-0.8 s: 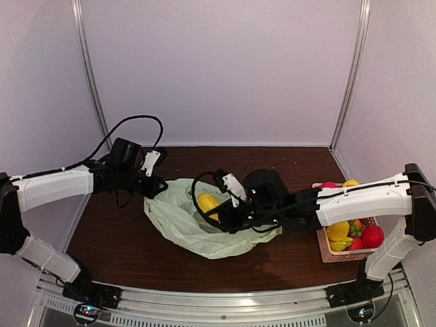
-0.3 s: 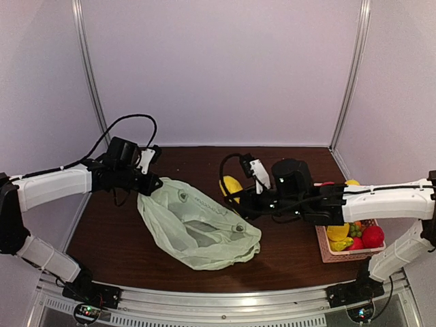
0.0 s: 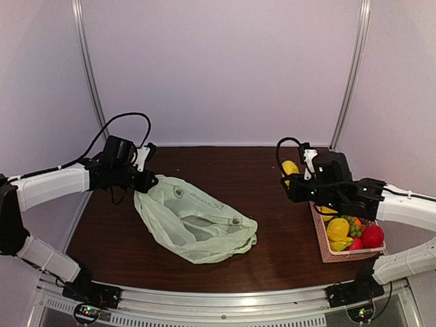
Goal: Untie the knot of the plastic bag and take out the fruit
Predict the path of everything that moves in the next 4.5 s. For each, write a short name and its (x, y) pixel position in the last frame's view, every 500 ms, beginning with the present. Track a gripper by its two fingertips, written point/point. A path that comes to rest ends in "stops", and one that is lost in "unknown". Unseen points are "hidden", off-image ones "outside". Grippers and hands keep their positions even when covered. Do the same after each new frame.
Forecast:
yellow fruit: (290, 174) (340, 187) (354, 211) (355, 217) (356, 219) (363, 219) stops
robot's left gripper: (156, 181)/(157, 182) (145, 170)/(155, 172) (142, 168)/(153, 171) (141, 167)/(153, 170) (141, 166)/(153, 170) (139, 166)/(154, 170) (137, 166)/(156, 170) (122, 158)/(144, 162) (89, 150)/(113, 154) (79, 164)/(105, 164)
robot's right gripper: (283, 181)/(293, 181) (340, 190)/(350, 193) (352, 200)/(362, 205) (356, 204)/(367, 212) (353, 204)/(370, 216) (356, 194)/(378, 210) (353, 186)/(376, 200) (330, 169)/(356, 173) (342, 152)/(367, 155) (347, 153)/(372, 156)

